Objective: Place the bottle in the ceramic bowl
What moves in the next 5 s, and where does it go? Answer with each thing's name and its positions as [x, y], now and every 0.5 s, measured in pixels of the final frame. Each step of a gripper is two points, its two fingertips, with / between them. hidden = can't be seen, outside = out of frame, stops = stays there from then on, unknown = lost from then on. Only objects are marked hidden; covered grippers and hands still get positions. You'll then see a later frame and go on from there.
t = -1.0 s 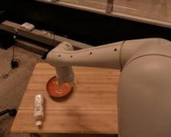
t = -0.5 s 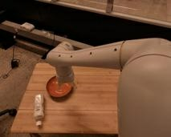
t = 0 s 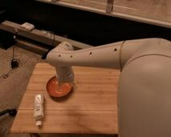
robot's right gripper: [60, 90]/[77, 88] [60, 90]/[77, 89] [60, 90]/[77, 89] [60, 90]/[77, 89] [56, 91]/[73, 88] [35, 98]/[54, 93] [24, 104]/[42, 97] [25, 107]/[43, 100] [25, 112]/[43, 104] [28, 113]/[44, 106] [30, 113]/[45, 106]

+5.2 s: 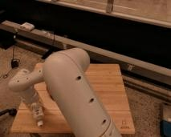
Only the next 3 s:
small white bottle: [38, 110] [36, 101] [40, 91] [49, 85] [54, 83] [57, 82] [59, 82]
robot's right gripper: [32, 112]/[42, 107] [32, 102]/[34, 102] [41, 88]/[42, 88] [50, 83]/[52, 82] [49, 81]/[62, 80] [49, 80]/[66, 79] [49, 80]/[67, 79]

